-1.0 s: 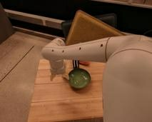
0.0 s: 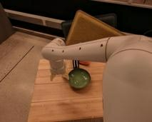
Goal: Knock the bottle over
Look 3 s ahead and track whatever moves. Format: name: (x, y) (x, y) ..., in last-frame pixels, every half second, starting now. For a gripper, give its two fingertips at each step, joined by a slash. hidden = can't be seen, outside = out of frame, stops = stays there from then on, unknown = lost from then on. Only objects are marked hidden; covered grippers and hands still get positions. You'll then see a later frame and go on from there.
robot's right gripper: (53, 80)/(68, 79) (53, 80)/(68, 78) (53, 80)/(68, 78) (53, 80)/(67, 78) (54, 76)/(68, 74) (54, 76)/(67, 74) (57, 70)/(68, 67)

